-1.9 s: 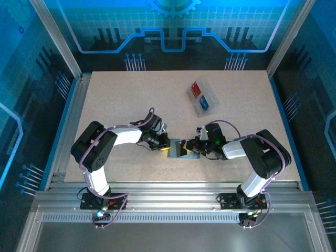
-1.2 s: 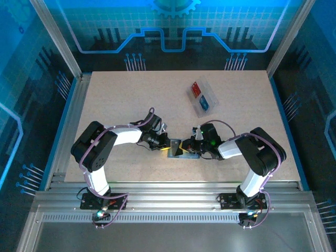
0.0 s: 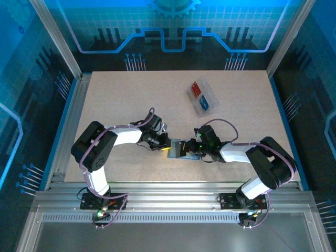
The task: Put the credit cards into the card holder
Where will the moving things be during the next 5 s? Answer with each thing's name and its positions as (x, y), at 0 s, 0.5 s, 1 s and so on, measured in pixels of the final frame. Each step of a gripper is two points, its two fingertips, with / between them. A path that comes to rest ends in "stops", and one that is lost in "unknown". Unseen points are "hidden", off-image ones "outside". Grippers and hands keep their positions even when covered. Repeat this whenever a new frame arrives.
robot's right gripper: (185, 147)/(185, 148) (185, 147)/(185, 147) (182, 147)/(182, 147) (179, 147)/(181, 147) (180, 147)/(188, 149) (189, 139)/(194, 139) (192, 145)/(198, 144) (192, 144)/(195, 144) (194, 143)/(195, 143) (194, 144)/(198, 143) (190, 144)/(194, 142)

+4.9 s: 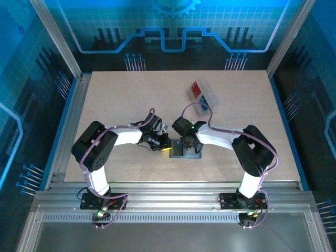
robot's right gripper: (191, 143)/(195, 142) (191, 144)/(194, 143) (190, 144)/(192, 143) (190, 143)/(190, 143) (181, 143)/(183, 142) (171, 141)/(177, 140) (172, 133)/(179, 132) (190, 141)/(195, 140) (190, 144)/(195, 143) (190, 143)/(190, 143) (180, 140)/(181, 140)

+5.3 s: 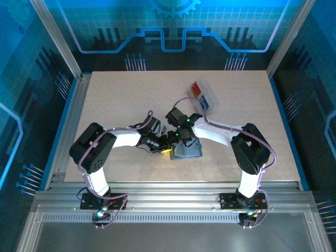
pale pink credit card: (203, 88) (203, 88) (203, 88) hidden hidden hidden hidden hidden hidden (192, 138) (188, 140)
robot's left gripper: (170, 150)/(171, 149) (166, 151)/(168, 150) (155, 146)/(160, 143) (153, 141)/(162, 137) (154, 141)/(163, 137) (154, 141)/(163, 136) (154, 141)/(163, 136) (154, 141)/(163, 137) (158, 144)/(166, 141) (171, 145)/(175, 144) (175, 148)/(177, 148)
robot's right gripper: (172, 143)/(176, 142) (167, 143)/(173, 142) (160, 134)/(167, 134) (195, 101)/(201, 100) (199, 98)/(205, 97) (204, 98)/(208, 97) (205, 99)/(206, 98) (207, 94)/(207, 94) (198, 89)/(199, 89) (193, 131)/(193, 131) (189, 139)/(190, 139)

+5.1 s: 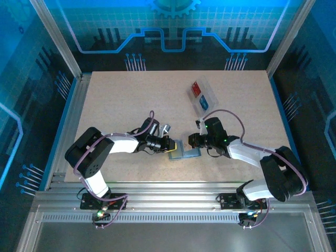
pale pink credit card: (187, 141) (185, 142) (185, 142) (185, 143) (184, 143) (184, 145) (185, 147) (186, 148) (184, 146) (184, 149) (182, 149)
robot's right gripper: (188, 140)/(189, 140) (187, 139)/(187, 139) (187, 139)/(187, 139) (187, 139)/(187, 139) (186, 141)/(186, 141) (187, 143)/(187, 143) (188, 145)/(189, 145) (189, 145)/(189, 145) (187, 143)/(187, 144) (187, 147)/(187, 147) (186, 147)/(186, 147)

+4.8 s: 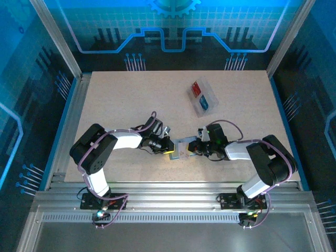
pale pink credit card: (184, 151) (181, 148) stops
robot's left gripper: (173, 151)/(174, 151) (168, 149)/(172, 148) (167, 150)/(167, 150) stops
robot's right gripper: (187, 149)/(187, 149) (184, 145)/(184, 145) (182, 145)/(182, 145) (179, 146)/(180, 146) (177, 146)/(180, 147) (176, 145)/(182, 146) (179, 146)/(186, 147) (187, 135)/(191, 135) (191, 142)/(196, 140) (190, 142)/(193, 141) (188, 142)/(189, 142)

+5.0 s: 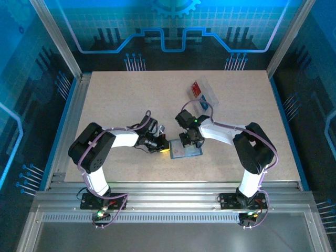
robot's left gripper: (169, 149)/(169, 149) (171, 150)/(171, 150) (171, 150)/(171, 150) (168, 150)/(170, 150) (166, 148)/(170, 146) (164, 146)/(170, 144) (161, 142)/(170, 140) stops
robot's right gripper: (188, 142)/(189, 142) (180, 144)/(183, 143) (172, 145)/(178, 144) (177, 141)/(179, 140) (177, 148)/(179, 148) (188, 108)/(195, 107) (200, 100)/(207, 99) (200, 100)/(207, 99) (200, 100)/(206, 99) stops

